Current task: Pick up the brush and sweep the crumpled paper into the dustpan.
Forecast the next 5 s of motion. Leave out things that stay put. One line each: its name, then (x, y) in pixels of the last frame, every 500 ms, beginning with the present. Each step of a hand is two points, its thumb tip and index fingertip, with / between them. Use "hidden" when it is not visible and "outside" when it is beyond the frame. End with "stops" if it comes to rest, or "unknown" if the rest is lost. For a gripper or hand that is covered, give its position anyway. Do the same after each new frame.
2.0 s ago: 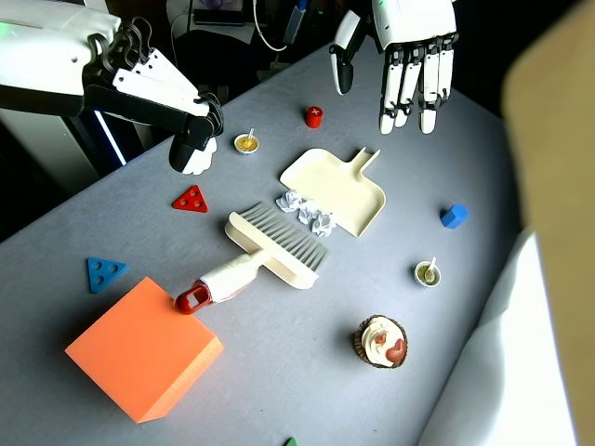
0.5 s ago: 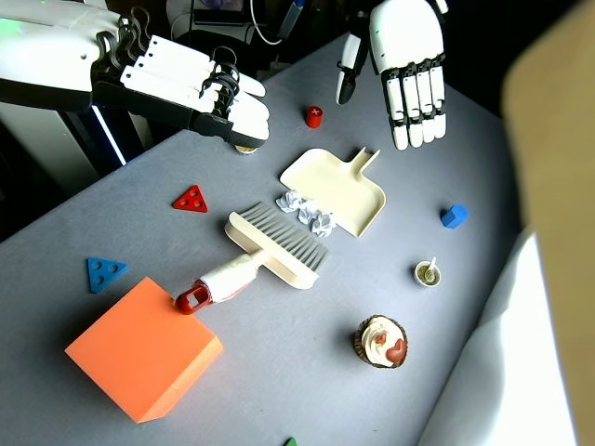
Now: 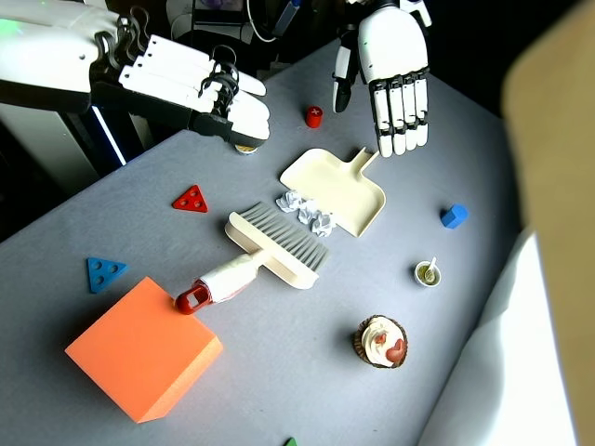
left robot hand: (130, 98)/(258, 143) (130, 97)/(260, 141) (130, 96)/(261, 140) (130, 94)/(261, 140) (131, 92)/(262, 137) (132, 91)/(263, 135) (132, 91)/(262, 136) (131, 90)/(262, 136) (131, 89)/(263, 134) (132, 88)/(263, 131) (132, 87)/(264, 129)
right robot hand: (339, 111)/(386, 155) (335, 121)/(377, 166) (331, 131)/(369, 177) (337, 136)/(375, 181) (345, 137)/(381, 180) (348, 139)/(384, 179) (345, 142)/(384, 180) (339, 146)/(379, 182) stops

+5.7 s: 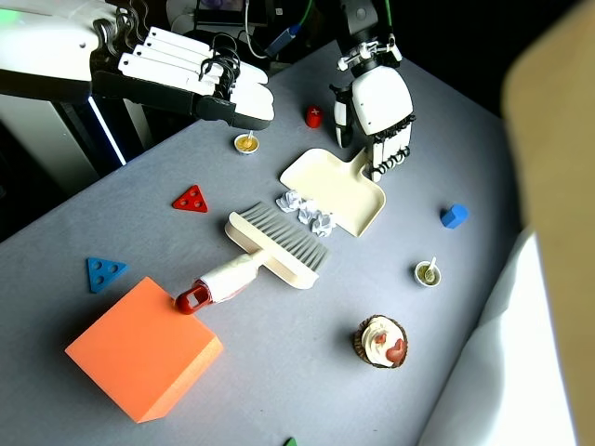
cream dustpan: (335, 190) (330, 184) (325, 178) (321, 174) (320, 174) (322, 175) (326, 179) (327, 180) stops
left robot hand: (132, 85)/(265, 125) (132, 85)/(265, 125) (132, 85)/(265, 125) (132, 84)/(265, 125) (132, 83)/(265, 123) (132, 83)/(265, 123) (136, 87)/(268, 124) (158, 107)/(276, 132) (163, 150)/(277, 149) (150, 199)/(270, 174) (137, 239)/(251, 206)
right robot hand: (344, 146)/(376, 180) (345, 145)/(371, 173) (345, 145)/(366, 166) (346, 144)/(362, 160) (346, 143)/(360, 158) (348, 143)/(362, 159) (354, 145)/(367, 158) (355, 146)/(368, 159) stops

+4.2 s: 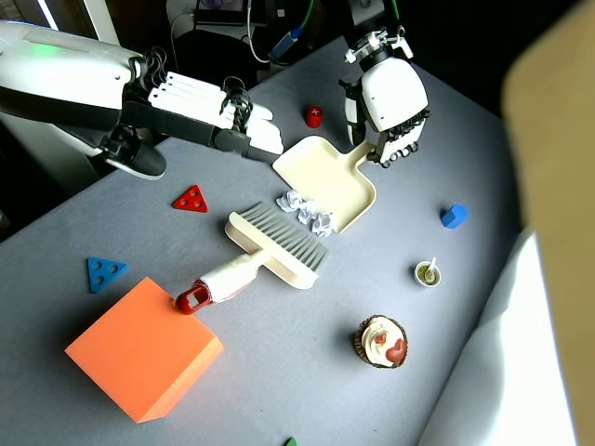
large orange cube: (144, 349) (144, 349) (144, 349) (144, 349) (144, 349) (144, 349) (144, 349) (144, 349) (150, 353) (154, 358) (154, 359)
left robot hand: (160, 173)/(275, 158) (144, 216)/(266, 184) (132, 254)/(241, 221) (147, 251)/(247, 194) (169, 249)/(261, 187) (185, 269)/(266, 223) (200, 288)/(272, 259) (212, 292)/(285, 284) (227, 286)/(303, 288) (233, 285)/(296, 302) (226, 289)/(252, 314)

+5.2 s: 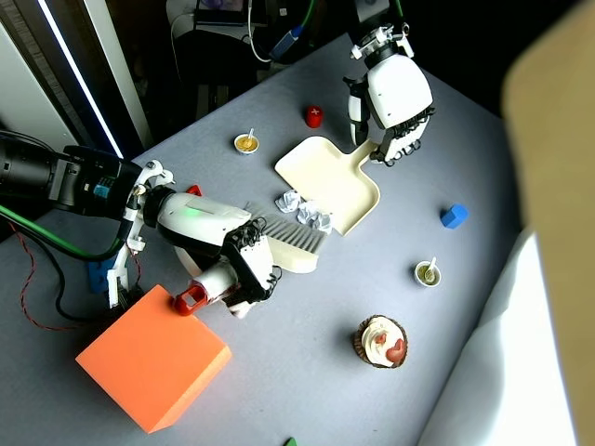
cream brush with red-tipped handle: (256, 252) (255, 253) (246, 265) (236, 256) (237, 223) (239, 210) (243, 216) (249, 225) (262, 213) (281, 190) (274, 202)
left robot hand: (223, 290)/(235, 315) (217, 278)/(203, 300) (204, 289)/(179, 305) (202, 282)/(172, 291) (231, 255)/(191, 251) (247, 245)/(208, 233) (251, 252)/(222, 237) (257, 263)/(233, 246) (269, 251)/(248, 234) (287, 229)/(267, 210) (281, 240)/(258, 221)

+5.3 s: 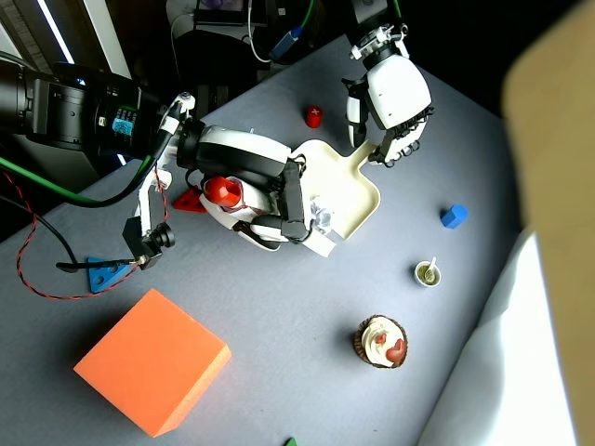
cream brush with red-tipped handle: (269, 210) (277, 209) (286, 197) (293, 175) (293, 160) (290, 164) (286, 168) (282, 177) (277, 194) (272, 210) (268, 216)
crumpled white paper ball: (313, 206) hidden hidden hidden (326, 192) (326, 195) stops
crumpled white paper ball: (324, 220) (328, 218) (334, 211) (340, 206) stops
left robot hand: (276, 247)/(252, 229) (281, 244)/(264, 230) (291, 233)/(276, 219) (302, 214)/(285, 198) (307, 198)/(289, 181) (302, 201)/(277, 187) (297, 205)/(265, 192) (287, 214)/(251, 205) (269, 230)/(232, 231) (251, 246)/(214, 256) (242, 255)/(204, 268)

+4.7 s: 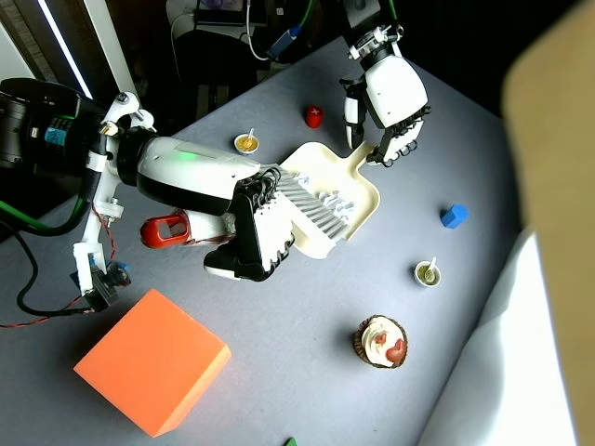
cream brush with red-tipped handle: (270, 216) (263, 215) (257, 214) (256, 214) (250, 209) (242, 208) (232, 208) (223, 208) (227, 216) (233, 227) (240, 237)
left robot hand: (244, 253)/(206, 267) (245, 252)/(207, 260) (252, 249)/(220, 255) (253, 249)/(255, 266) (245, 244)/(313, 270) (235, 248)/(319, 277) (225, 253)/(312, 283) (214, 259)/(305, 290) (206, 260)/(299, 293) (198, 260)/(295, 296) (191, 260)/(290, 299)
right robot hand: (354, 148)/(369, 160) (352, 149)/(374, 166) (348, 151)/(380, 176) (345, 151)/(379, 177) (345, 151)/(379, 177) (343, 151)/(377, 176) (340, 152)/(374, 175) (338, 152)/(371, 175) (338, 152)/(371, 174) stops

